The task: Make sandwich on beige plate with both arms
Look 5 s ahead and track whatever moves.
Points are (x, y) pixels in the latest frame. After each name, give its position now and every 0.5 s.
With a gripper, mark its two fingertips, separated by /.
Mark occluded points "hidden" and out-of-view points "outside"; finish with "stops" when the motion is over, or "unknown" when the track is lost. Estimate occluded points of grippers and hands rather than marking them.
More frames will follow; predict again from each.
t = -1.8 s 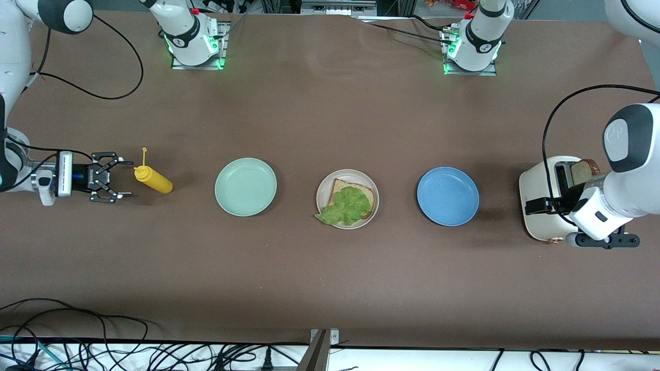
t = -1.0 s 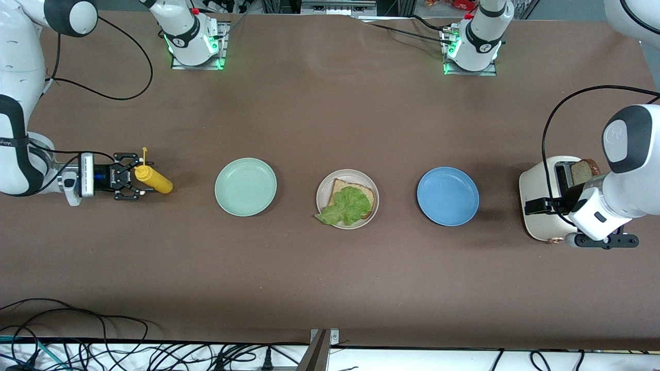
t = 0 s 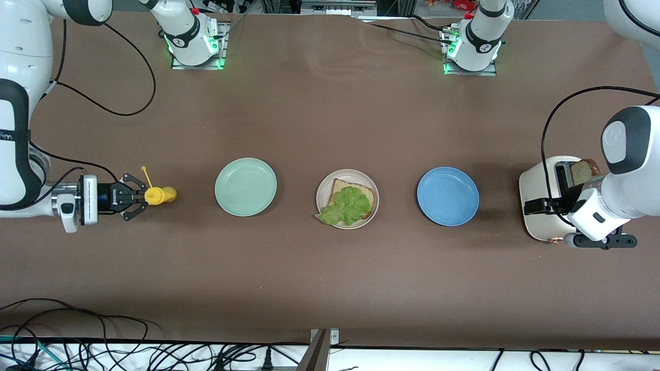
yellow mustard bottle: (159, 195) (175, 217) (203, 230) (229, 230) (251, 221) (273, 212) (284, 209) (288, 208) (263, 212) (227, 217) (168, 208)
slice of toasted bread: (584, 179) (584, 179) (584, 179) (584, 179) (584, 179) (584, 179) (584, 179) (584, 179) (590, 181) (598, 183) (541, 177)
robot's left gripper: (527, 210)/(561, 211) (526, 210)/(561, 211) (536, 207)/(572, 207) (564, 196)/(600, 197) (576, 190)/(611, 192) (574, 184)/(606, 187) (581, 185)/(593, 186) (585, 185)/(588, 186) (597, 185)/(601, 186) (613, 186)/(617, 187) (557, 178)/(559, 180)
robot's right gripper: (164, 197)/(164, 192) (174, 219)/(174, 217) (201, 229)/(201, 228) (231, 229)/(231, 228) (252, 222)/(253, 221) (273, 214)/(274, 213) (284, 211)/(285, 210) (285, 211)/(285, 210) (281, 213)/(281, 212) (223, 220)/(223, 219) (167, 210)/(167, 209)

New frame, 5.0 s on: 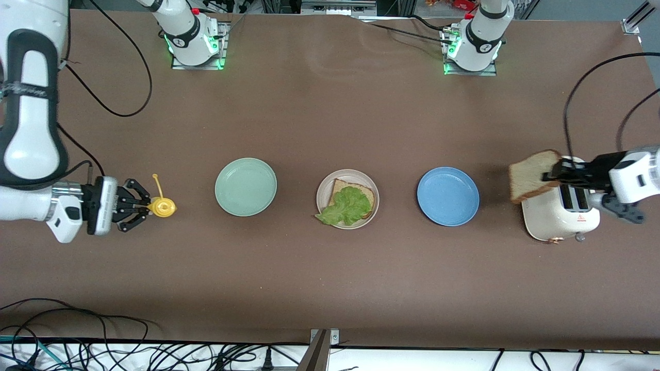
yellow mustard bottle: (162, 207) (162, 184) (167, 180) stops
slice of toasted bread: (534, 176) (441, 172) (388, 183) (373, 188) (360, 193) (346, 198) stops
robot's left gripper: (547, 178)/(550, 179) (452, 176)/(453, 177) (394, 189)/(395, 189) (357, 199)/(359, 200) (352, 201)/(353, 201) (351, 205)/(358, 207) (374, 214)/(390, 219) (423, 227)/(445, 234) (482, 219)/(510, 225) (506, 203)/(540, 204) (529, 146)/(565, 147)
robot's right gripper: (164, 208)/(164, 207) (165, 185)/(165, 184) (170, 181)/(170, 180) (170, 181)/(170, 180) (170, 187)/(169, 176) (149, 195)/(150, 168) (131, 195)/(131, 168) (96, 191)/(98, 162) (78, 183)/(92, 159) (65, 186)/(94, 170) (57, 185)/(91, 177)

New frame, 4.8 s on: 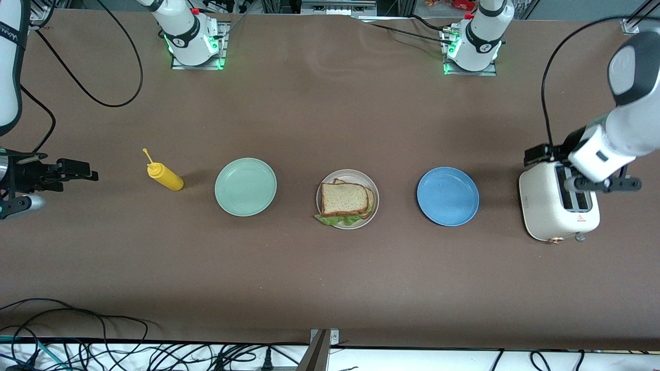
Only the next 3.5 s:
robot's left gripper: (526, 163)/(562, 164) (539, 115)/(577, 117) (545, 109)/(584, 111) (539, 135)/(577, 136) (529, 143)/(566, 144) (532, 149)/(569, 150) (536, 150)/(573, 150) (539, 156)/(577, 157)
robot's right gripper: (63, 187)/(95, 177) (45, 178)/(83, 173) (26, 165)/(68, 162) (39, 167)/(80, 164) (42, 168)/(82, 166) (57, 182)/(96, 179) (64, 189)/(103, 186) (63, 189)/(102, 186)

